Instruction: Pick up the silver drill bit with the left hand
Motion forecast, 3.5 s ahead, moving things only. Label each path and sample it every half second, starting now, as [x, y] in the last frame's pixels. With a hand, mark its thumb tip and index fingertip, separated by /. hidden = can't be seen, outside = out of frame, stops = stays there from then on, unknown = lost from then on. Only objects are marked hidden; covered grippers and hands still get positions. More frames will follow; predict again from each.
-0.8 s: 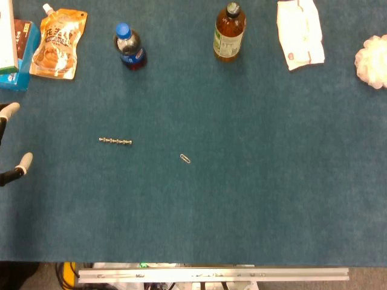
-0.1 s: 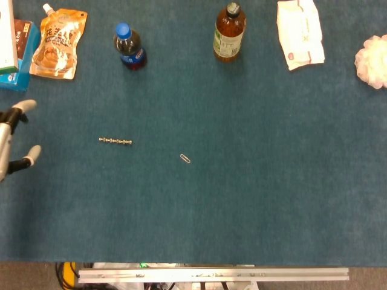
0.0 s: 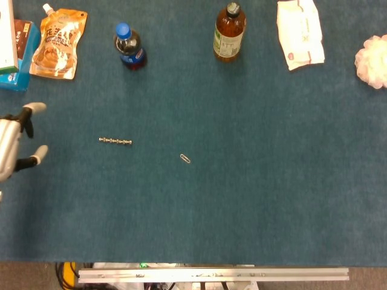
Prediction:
silver drill bit: [115, 141] [115, 141] [115, 141] [115, 141] [115, 141] [115, 141] [117, 141] [125, 141]
five-fingered robot hand: [45, 147]/[44, 107] [79, 143]/[82, 117] [96, 148]/[97, 130] [103, 144]/[103, 132] [106, 143]/[105, 135] [106, 143]/[105, 136] [107, 142]/[107, 137] [114, 142]/[114, 136]

